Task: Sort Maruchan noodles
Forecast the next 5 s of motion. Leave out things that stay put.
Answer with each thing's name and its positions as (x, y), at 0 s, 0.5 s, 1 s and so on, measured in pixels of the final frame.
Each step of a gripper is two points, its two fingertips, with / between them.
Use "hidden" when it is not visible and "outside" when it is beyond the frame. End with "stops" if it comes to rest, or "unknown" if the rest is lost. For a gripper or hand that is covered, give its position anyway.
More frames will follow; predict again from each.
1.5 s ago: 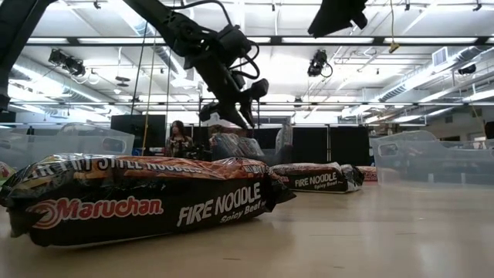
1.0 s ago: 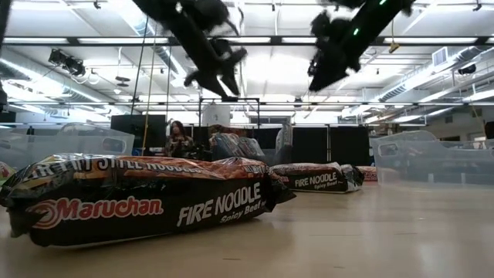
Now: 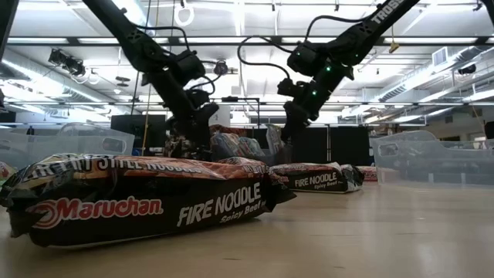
blue ramen packet: (250, 153) (257, 149) (265, 146) (259, 150) stops
blue ramen packet: (229, 150) (239, 147) (248, 144) (240, 148) stops
robot's left gripper: (204, 144)/(212, 142) (231, 126)/(239, 123) (242, 128)/(250, 124) (239, 121)/(246, 117) (197, 83)/(204, 75) (180, 95)/(190, 88) (175, 98)/(185, 91) (173, 70)/(180, 61) (180, 65)/(184, 58) (184, 61)/(189, 54) (188, 54)/(193, 48)
robot's right gripper: (280, 138)/(283, 138) (275, 135)/(278, 134) (283, 118)/(286, 117) (285, 87)/(287, 87) (299, 134)/(300, 132) (284, 152)/(285, 150) (284, 149)/(286, 147) (314, 122)/(319, 122) (346, 159)/(353, 154) (355, 178)/(360, 171) (359, 158)/(359, 158)

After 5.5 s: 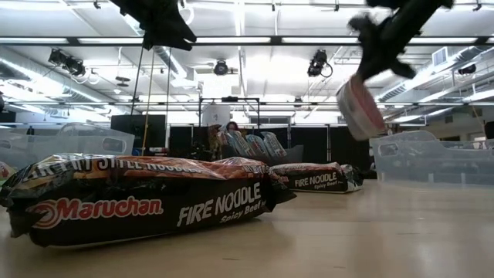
pink and green ramen packet: (360, 108) (386, 104) (390, 127) (396, 144) (394, 147) (391, 148) stops
clear plastic bin: (440, 161) (440, 161) (435, 161) (434, 161) (431, 160) (428, 160) stops
robot's left gripper: (192, 48)/(196, 40) (205, 21)/(208, 6) (203, 7)/outside (205, 39)/(212, 24) (172, 78)/(181, 70) (134, 101)/(140, 99) (126, 135)/(138, 133) (129, 160)/(148, 151) (146, 177)/(163, 167) (166, 161)/(166, 161) (199, 53)/(199, 52)
robot's right gripper: (354, 84)/(354, 84) (384, 65)/(384, 65) (379, 98)/(379, 98) (383, 105)/(386, 111) (430, 106)/(430, 111) (428, 160)/(435, 161) (388, 151)/(396, 155) (380, 122)/(387, 127) (385, 116)/(392, 122) (374, 96)/(377, 103) (322, 29)/(323, 57)

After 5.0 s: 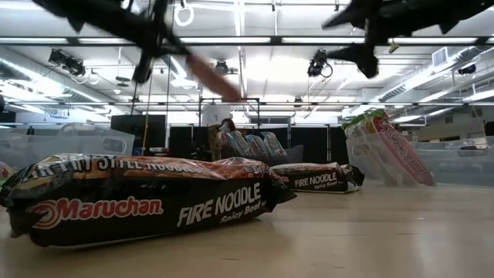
pink and green ramen packet: (215, 78) hidden hidden hidden (283, 8) (365, 54) (407, 121) (415, 142) (430, 154) (443, 164) (443, 164)
robot's left gripper: (199, 53)/(199, 52) outside outside outside outside (167, 33)/(173, 18) (174, 46)/(181, 33) (194, 37)/(199, 21) (77, 14)/outside outside outside
robot's right gripper: (322, 29)/(323, 57) outside outside/(286, 6) outside outside (356, 30)/(357, 31) (407, 96)/(408, 97) (383, 114)/(390, 118) (379, 104)/(390, 111) (373, 77)/(382, 92) (354, 11)/(351, 31)

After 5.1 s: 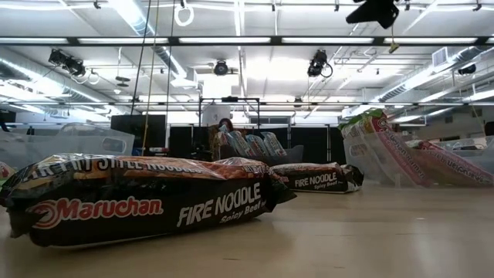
robot's left gripper: outside outside (2, 157)/(25, 155) outside outside/(13, 184) outside outside outside outside outside outside

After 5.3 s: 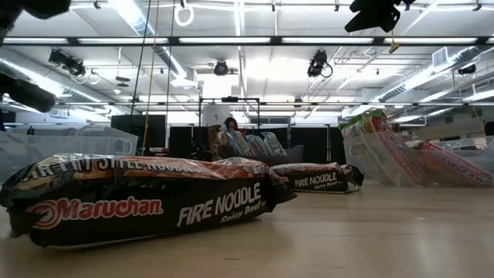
pink and green ramen packet: hidden hidden hidden (2, 132) (15, 146) (29, 160) (42, 175) (42, 176) (42, 177) (42, 177) (45, 171)
robot's left gripper: outside outside outside outside (77, 3)/(77, 3) (69, 43)/(43, 26) outside outside outside outside outside
robot's right gripper: (351, 12)/(347, 31) (349, 13)/(346, 32) (349, 14)/(346, 32) (349, 13)/(345, 30) (340, 1)/(333, 21) (333, 23)/(323, 41) (351, 41)/(340, 57) (363, 50)/(352, 67) (360, 55)/(351, 70) (353, 60)/(346, 74) (349, 62)/(345, 76)

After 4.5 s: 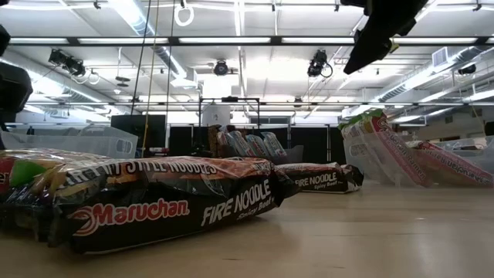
pink and green ramen packet: (42, 177) (45, 171) (46, 168) (128, 79) (193, 8) hidden hidden hidden hidden (384, 55) (460, 93)
robot's left gripper: outside outside outside (42, 62)/(42, 62) outside outside outside outside outside outside outside
robot's right gripper: (353, 60)/(346, 74) (349, 62)/(345, 76) (350, 63)/(344, 75) (310, 5)/(307, 30) outside/(259, 21) outside outside outside outside (399, 51)/(411, 55) (436, 99)/(454, 98)

